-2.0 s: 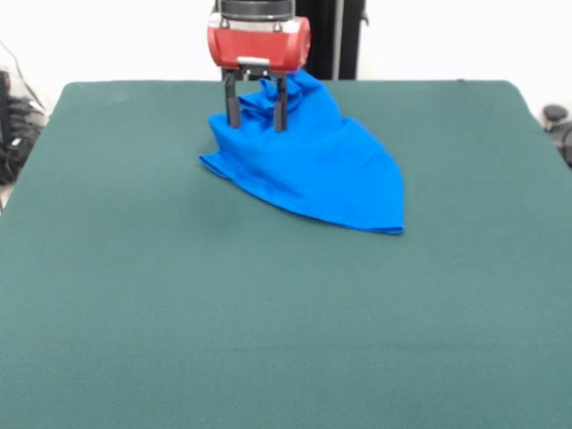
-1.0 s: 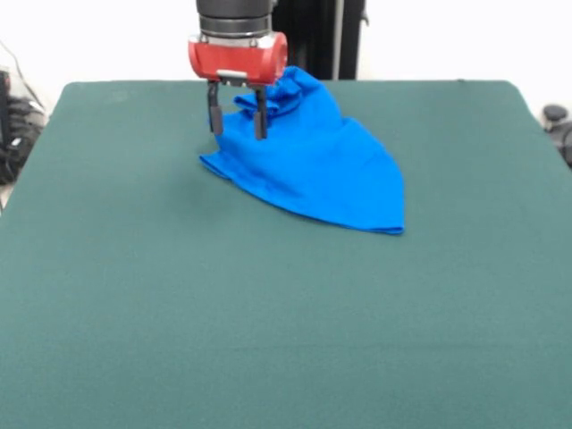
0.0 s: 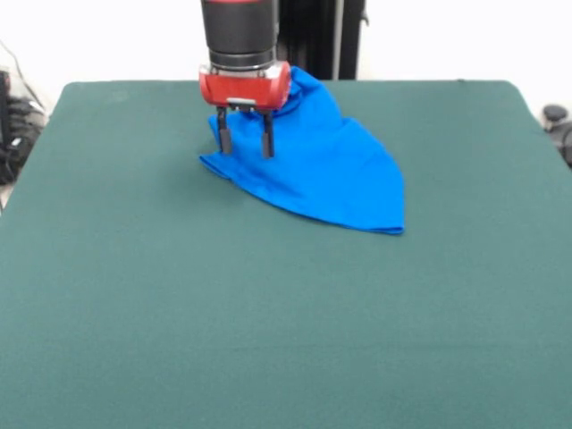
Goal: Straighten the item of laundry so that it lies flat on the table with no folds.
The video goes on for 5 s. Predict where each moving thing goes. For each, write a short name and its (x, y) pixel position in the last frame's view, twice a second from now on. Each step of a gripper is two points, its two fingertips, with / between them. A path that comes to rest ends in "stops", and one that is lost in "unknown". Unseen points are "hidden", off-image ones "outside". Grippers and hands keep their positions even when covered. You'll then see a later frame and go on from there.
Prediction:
gripper: (264, 155)/(234, 152) (267, 164)/(238, 161) (270, 174)/(241, 172) (270, 176)/(240, 174) (269, 176)/(240, 174) (252, 179)/(252, 179) (251, 180)/(251, 180) (236, 180)/(236, 180) (207, 181)/(207, 181) (206, 185)/(206, 185) (186, 184)/(186, 184)

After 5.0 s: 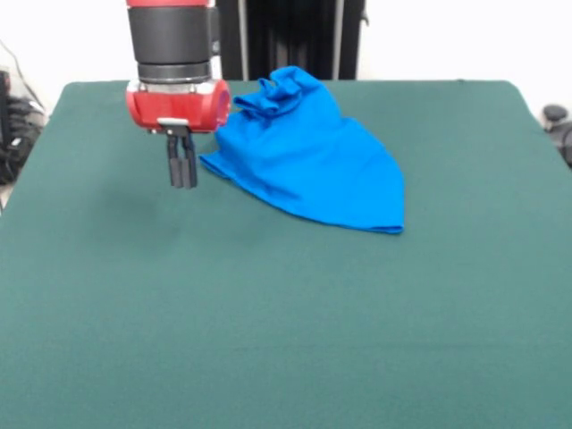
gripper: (186, 184)/(186, 184) (162, 169)/(162, 169) (180, 166)/(161, 165) (188, 166)/(156, 164) (193, 162)/(160, 160) (216, 145)/(182, 145) (225, 141)/(191, 143) (227, 138)/(194, 143) (236, 130)/(205, 138) (249, 131)/(220, 142) (273, 139)/(247, 152)

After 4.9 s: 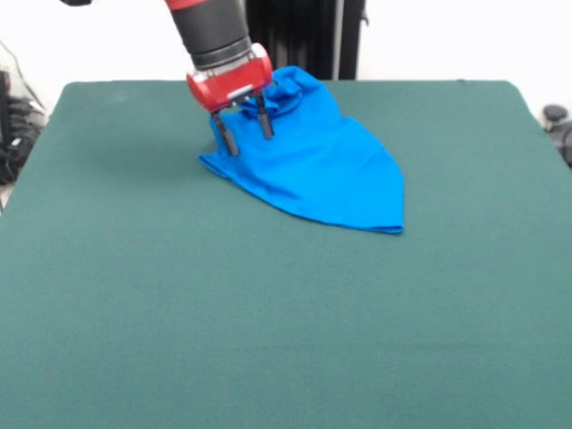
blue cloth garment: (312, 157) (313, 157) (314, 156) (314, 156) (314, 156) (313, 157) (304, 160) (283, 163) (264, 167) (255, 169) (235, 176)
gripper: (269, 138)/(243, 150) (286, 148)/(261, 161) (289, 151)/(264, 164) (271, 162)/(270, 162) (271, 163)/(271, 163) (271, 163)/(271, 163) (256, 162)/(256, 162) (225, 156)/(225, 156) (205, 148)/(205, 148) (203, 145)/(203, 145) (181, 132)/(181, 132)

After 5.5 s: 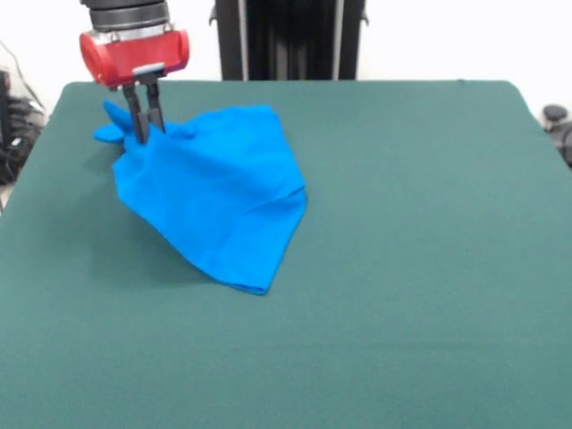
blue cloth garment: (211, 185) (186, 213) (176, 234) (165, 256) (151, 286) (153, 290) (152, 293) (146, 301) stops
gripper: (159, 136)/(159, 136) (141, 165)/(141, 165) (138, 204)/(138, 204) (132, 239)/(132, 239) (108, 274)/(108, 274) (111, 286)/(111, 286) (114, 288)/(114, 288) (134, 274)/(100, 299) (152, 276)/(115, 304) (147, 275)/(109, 302) (99, 243)/(55, 267)

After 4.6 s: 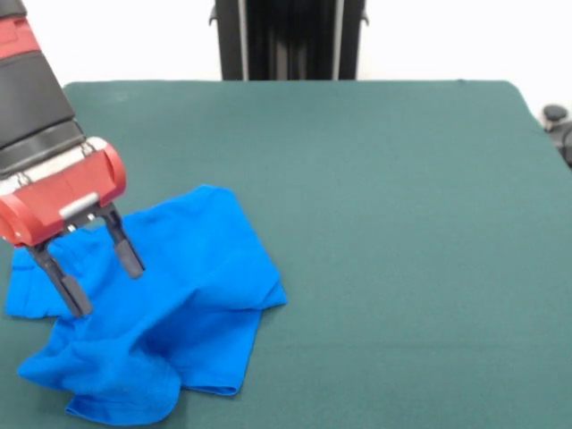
gripper: (143, 274)/(105, 301) (94, 239)/(50, 262) (61, 205)/(13, 222) (73, 198)/(30, 213) (99, 197)/(59, 212) (120, 198)/(82, 212) (127, 197)/(89, 210) (136, 195)/(99, 208) (164, 178)/(128, 191) (186, 175)/(149, 186) (177, 176)/(139, 185)

